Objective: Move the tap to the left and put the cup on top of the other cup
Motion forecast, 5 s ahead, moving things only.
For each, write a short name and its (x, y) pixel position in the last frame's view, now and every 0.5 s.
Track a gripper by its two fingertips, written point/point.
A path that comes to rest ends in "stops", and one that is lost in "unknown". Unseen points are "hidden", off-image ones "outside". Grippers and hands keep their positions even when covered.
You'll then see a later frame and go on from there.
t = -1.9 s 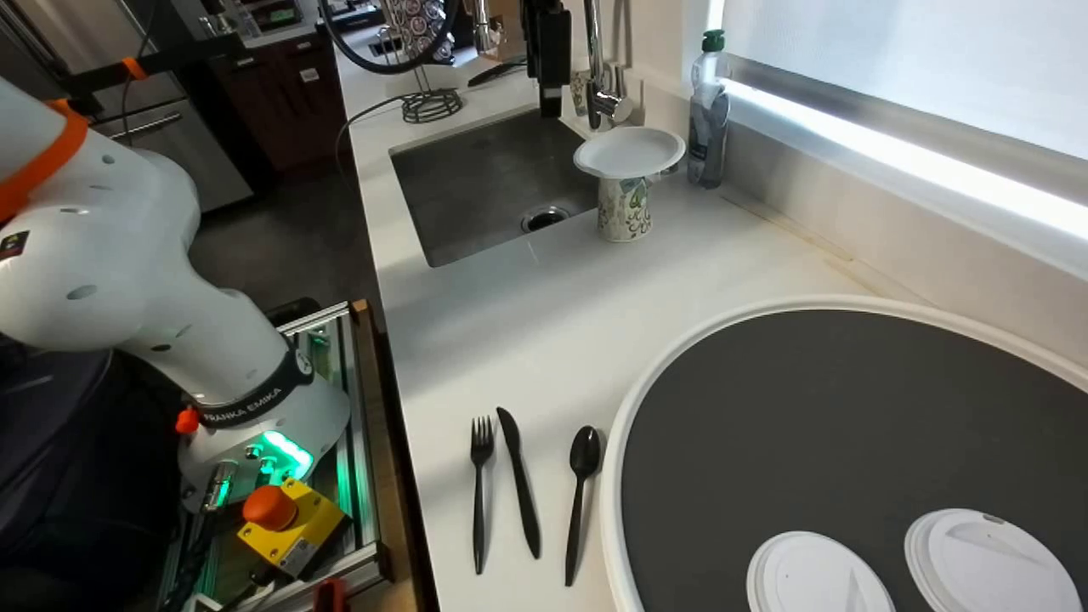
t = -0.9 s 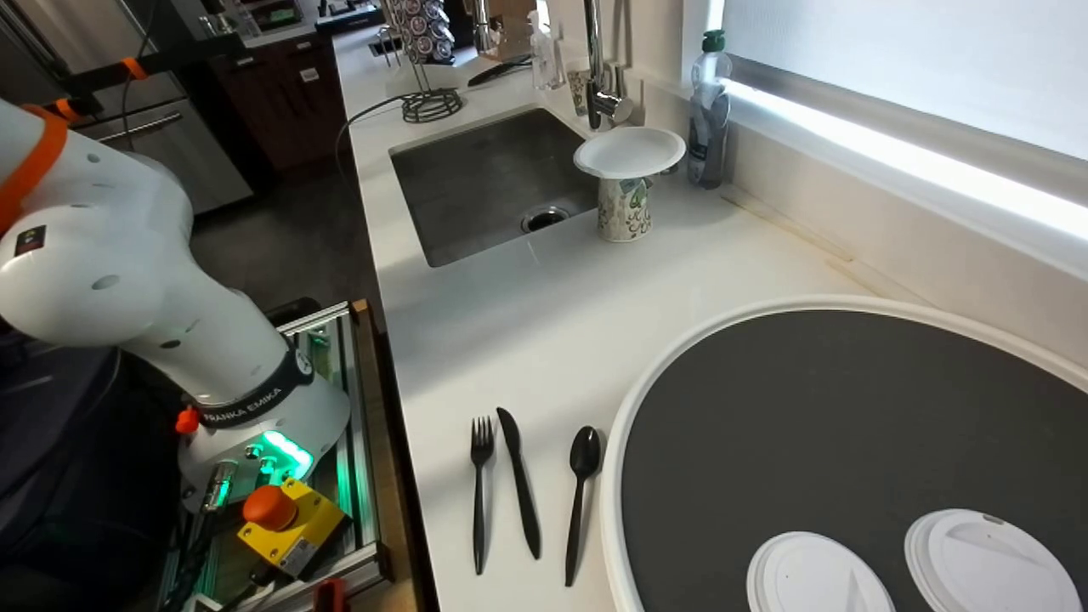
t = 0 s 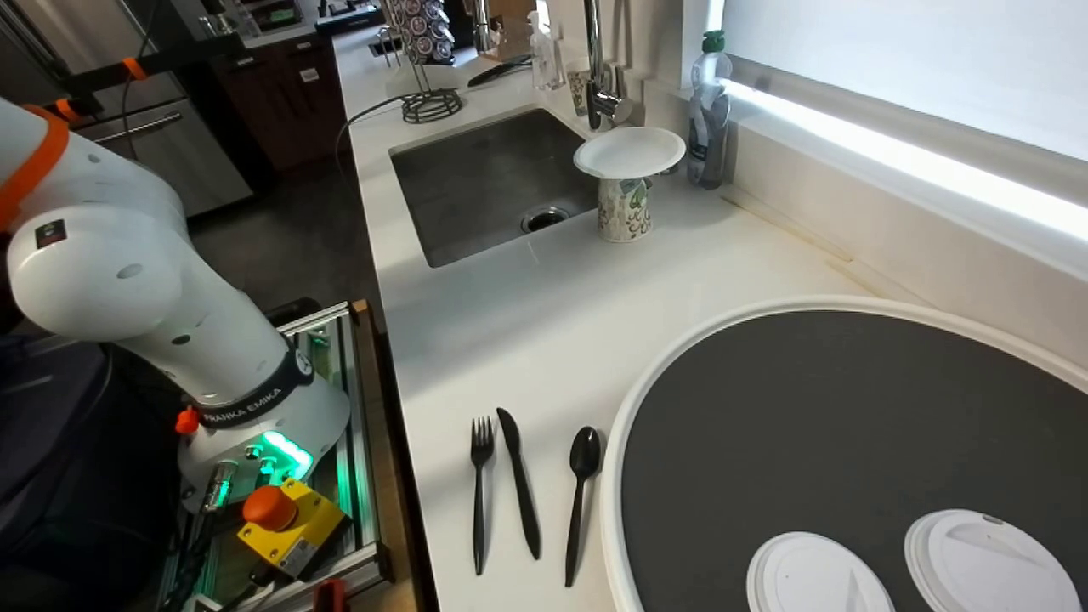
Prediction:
gripper: outside outside outside outside outside outside outside outside outside outside/(440, 4) (485, 8)/(449, 13)

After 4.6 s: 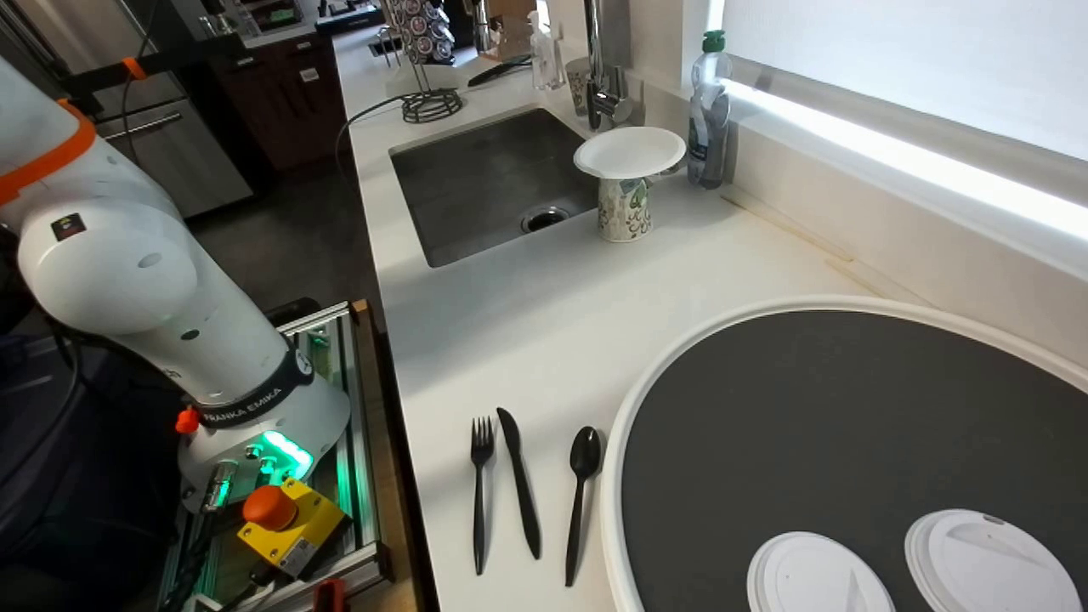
chrome tap: (561, 54) (561, 54) (561, 54) (561, 54) (561, 54) (562, 54) (566, 54) (572, 56) (582, 57) (590, 59) (597, 61)
gripper: (478, 1)/(441, 5) (487, 10)/(452, 15) (495, 18)/(463, 25) (507, 15)/(475, 23) (516, 12)/(484, 23) (520, 12)/(488, 23) (530, 14)/(498, 25) (548, 15)/(515, 28) (576, 16)/(541, 32) (596, 14)/(559, 33) (616, 10)/(576, 32)

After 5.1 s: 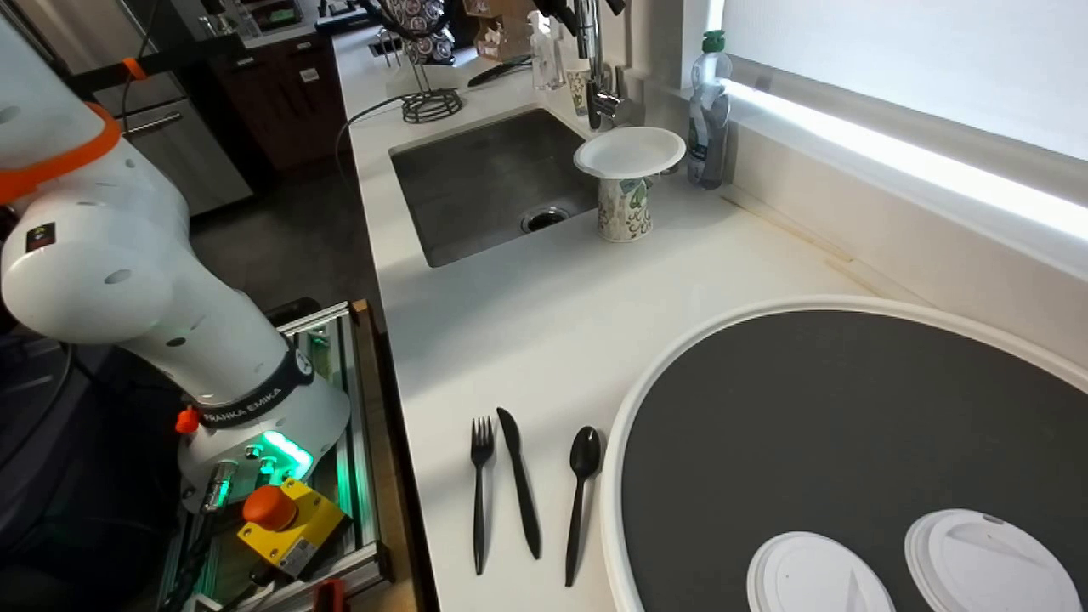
gripper: (621, 10)/(581, 32) (638, 7)/(597, 31) (635, 5)/(594, 26) (620, 3)/(579, 25) outside/(542, 15) outside outside/(469, 2) outside/(465, 3) (507, 1)/(470, 7) (500, 24)/(471, 27) (519, 36)/(493, 34)

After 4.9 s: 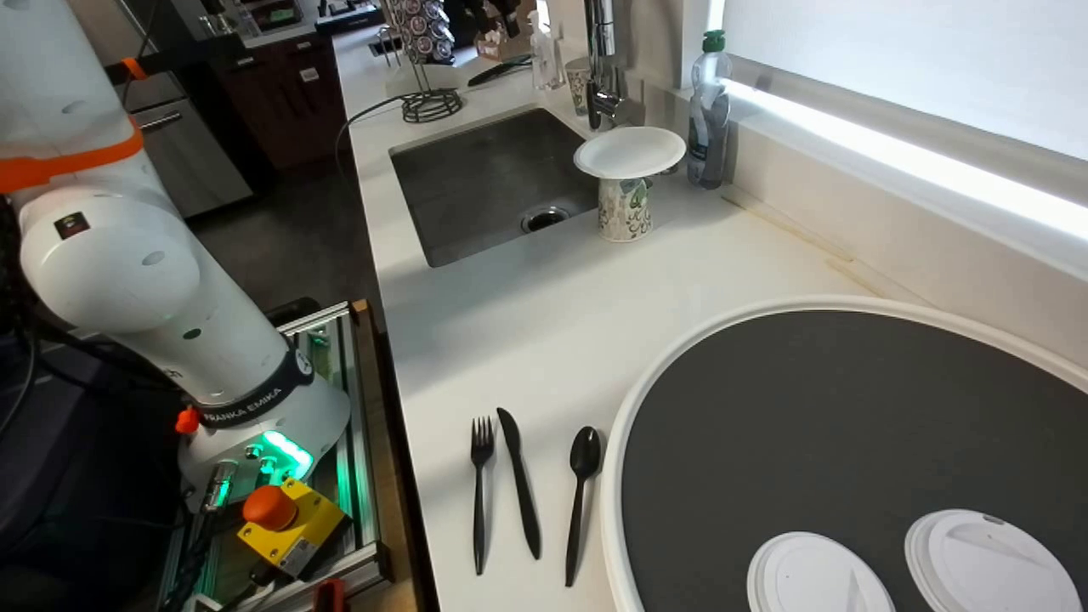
gripper: (516, 35)/(490, 33) (526, 45)/(503, 39) (531, 54)/(513, 49) (528, 63)/(518, 57) (530, 70)/(528, 60) (540, 73)/(542, 61) (546, 76)/(552, 61) (551, 80)/(559, 64) (557, 80)/(567, 62) stops

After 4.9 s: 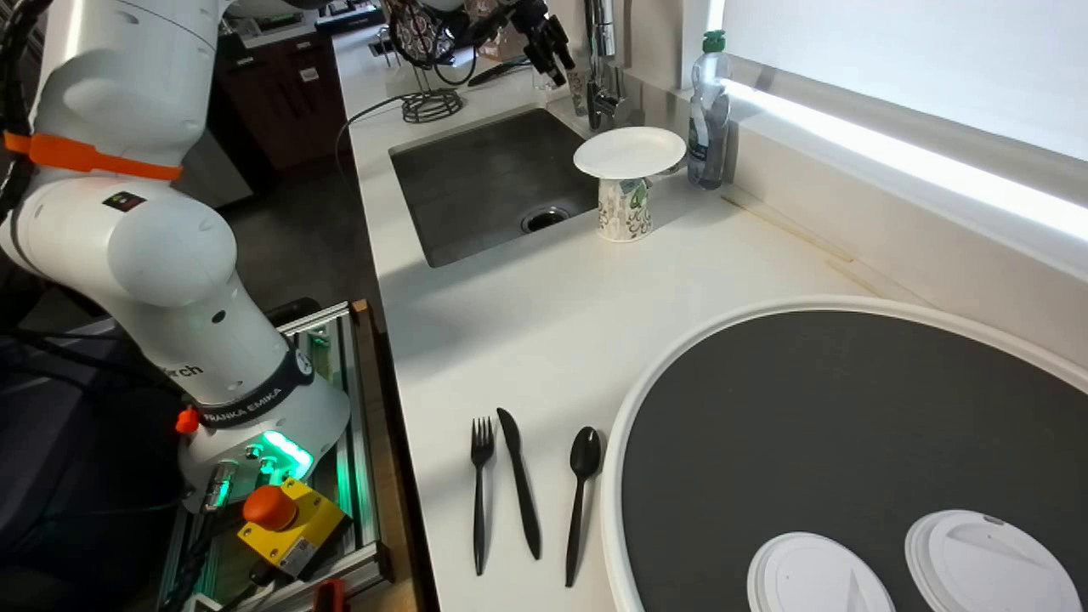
patterned paper cup: (580, 88) (579, 88) (576, 88) (573, 67) (568, 46) (561, 25) (538, 20) (522, 22) (527, 32) (532, 53) (534, 55)
gripper: (564, 82)/(572, 68) (568, 82)/(572, 75) (570, 76)/(570, 75) (569, 66)/(569, 65) (564, 30)/(564, 29) (562, 3)/(562, 2) outside outside (535, 6)/(535, 6) (538, 22)/(538, 22) (539, 24)/(539, 23)

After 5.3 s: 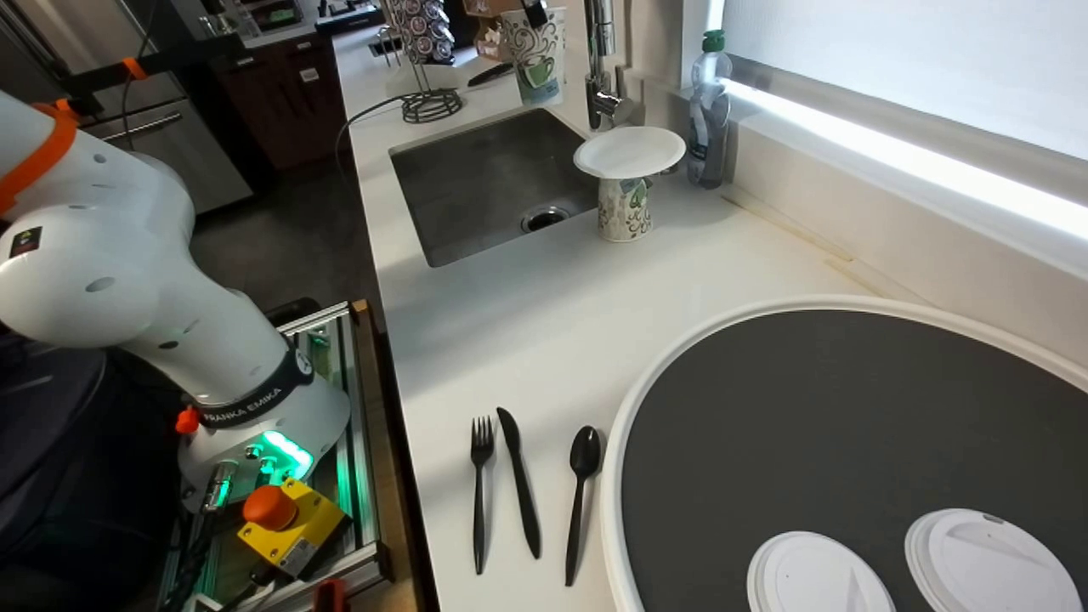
patterned paper cup: (536, 56) (564, 66) (587, 74) (598, 83) (606, 91) (612, 97) (610, 105) stops
gripper: (542, 26)/(542, 25) (570, 38)/(570, 37) (591, 46)/(591, 45) (600, 58)/(600, 57) (609, 71)/(609, 70) (613, 77)/(613, 76) (610, 87)/(610, 86) (608, 91)/(609, 89) stops

